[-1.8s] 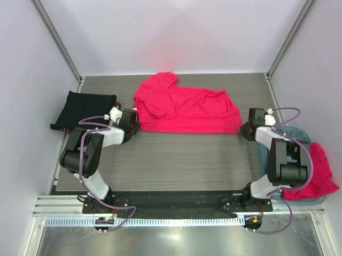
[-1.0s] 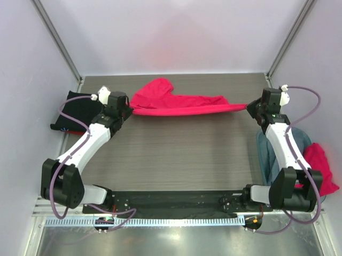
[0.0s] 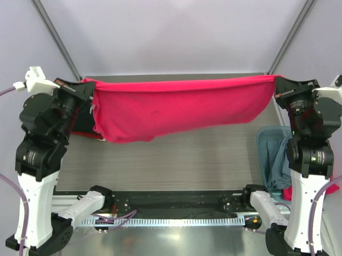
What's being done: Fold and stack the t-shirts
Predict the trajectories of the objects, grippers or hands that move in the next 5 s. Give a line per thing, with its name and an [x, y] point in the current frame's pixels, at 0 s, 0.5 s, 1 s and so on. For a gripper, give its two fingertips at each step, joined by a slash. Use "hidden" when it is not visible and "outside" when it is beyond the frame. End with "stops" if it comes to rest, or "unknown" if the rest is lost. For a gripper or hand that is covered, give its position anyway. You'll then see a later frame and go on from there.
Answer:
red t-shirt: [179, 107] [187, 108] [179, 71] [180, 111] [181, 118] [184, 121] stops
robot's left gripper: [95, 81]/[95, 81] [119, 72]/[119, 72] [121, 58]/[121, 58] [138, 122]/[138, 122] [135, 139]/[135, 139] [129, 150]/[135, 146] [120, 151]/[131, 143] [119, 146]/[124, 141] [124, 133]/[129, 130] [128, 116]/[129, 116] [134, 115]/[134, 115]
robot's right gripper: [278, 77]/[278, 77] [258, 71]/[258, 71] [251, 61]/[251, 61] [236, 121]/[236, 121] [242, 133]/[242, 133] [248, 138]/[248, 138] [249, 138]/[249, 138] [249, 133]/[253, 138] [222, 122]/[225, 124] [197, 134]/[197, 134] [198, 140]/[198, 140]

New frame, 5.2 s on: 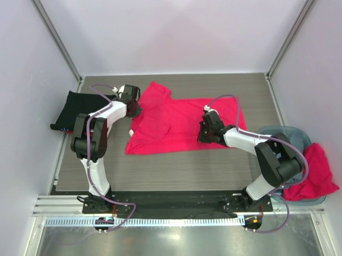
robot's left gripper: [137, 114]/[137, 114] [135, 115]/[135, 115] [127, 117]/[131, 114] [123, 119]/[124, 118] [125, 127]/[126, 126] [126, 124]/[128, 122] [128, 120]/[128, 120] [119, 117]/[120, 116] [118, 117]/[124, 115] [124, 136]/[128, 134] [129, 136]/[132, 134]

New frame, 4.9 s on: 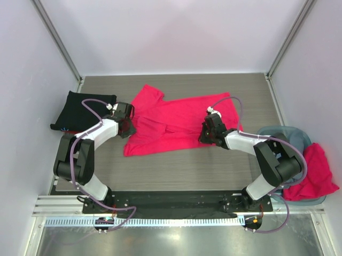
robot's left gripper: [129, 135]/[132, 133] [128, 137]/[129, 136] [120, 145]/[124, 142] [129, 142]/[134, 140] [133, 158]/[138, 155] [129, 158]/[134, 155] [126, 158]/[131, 155] [124, 158]/[129, 155] [124, 158]/[129, 155] [118, 150]/[133, 140] [130, 104]/[145, 96]
robot's right gripper: [199, 140]/[199, 140] [200, 140]/[200, 140] [200, 146]/[200, 146] [210, 136]/[214, 137] [234, 128]/[239, 131] [234, 126]/[239, 130] [235, 129]/[238, 131] [238, 128]/[238, 128] [240, 128]/[243, 129] [236, 117]/[241, 120] [229, 93]/[238, 99]

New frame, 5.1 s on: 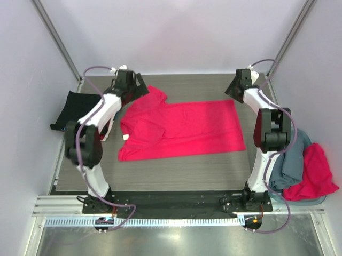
red t-shirt: [181, 127] [181, 127] [181, 127] [181, 127] [181, 127] [181, 126] [181, 126] [181, 129] [182, 133] [183, 136] [183, 137]
robot's left gripper: [132, 98]/[147, 91] [140, 83]/[152, 78] [145, 87]/[152, 84] [147, 86]/[152, 83] [150, 85]/[150, 85] [147, 84]/[147, 84] [145, 81]/[145, 81] [141, 87]/[141, 87] [146, 97]/[146, 97] [143, 113]/[143, 113] [141, 124]/[141, 124]
robot's right gripper: [229, 94]/[237, 99] [228, 99]/[233, 102] [231, 101]/[231, 101] [232, 100]/[232, 101] [232, 100]/[232, 100] [232, 100]/[232, 100] [234, 98]/[234, 99] [236, 107]/[236, 107] [239, 112]/[239, 112] [239, 117]/[239, 117] [240, 123]/[240, 123]

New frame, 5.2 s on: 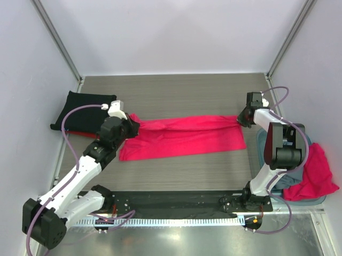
robot's left gripper: [139, 124]/[139, 124] [138, 132]/[138, 132] [140, 143]/[140, 143] [141, 153]/[141, 153] [141, 162]/[141, 162] [130, 160]/[142, 153] [123, 143]/[131, 137] [121, 136]/[129, 129] [124, 133]/[124, 133] [121, 134]/[121, 134] [117, 133]/[124, 128]
robot's right gripper: [240, 123]/[240, 123] [239, 122]/[242, 124] [240, 116]/[245, 120] [238, 127]/[238, 127] [225, 125]/[228, 127] [176, 132]/[182, 132] [155, 134]/[162, 134] [149, 140]/[155, 138] [156, 148]/[160, 147] [163, 154]/[167, 152] [147, 146]/[152, 144]

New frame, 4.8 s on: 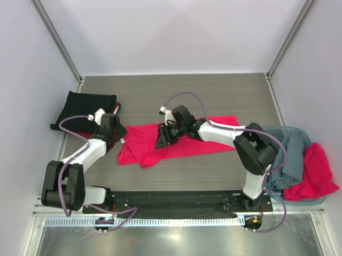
robot's left gripper: [118, 135]/[124, 130] [127, 135]/[132, 131] [132, 135]/[137, 131] [132, 134]/[136, 131] [132, 134]/[136, 131] [132, 134]/[136, 131] [132, 134]/[136, 130] [130, 136]/[134, 132] stops
robot's right gripper: [155, 148]/[160, 146] [143, 151]/[147, 150] [145, 158]/[149, 156] [155, 164]/[159, 162] [138, 148]/[142, 145] [141, 158]/[144, 156] [155, 173]/[158, 171] [165, 152]/[170, 150] [166, 148]/[171, 147] [165, 151]/[168, 150] [168, 152]/[169, 152]

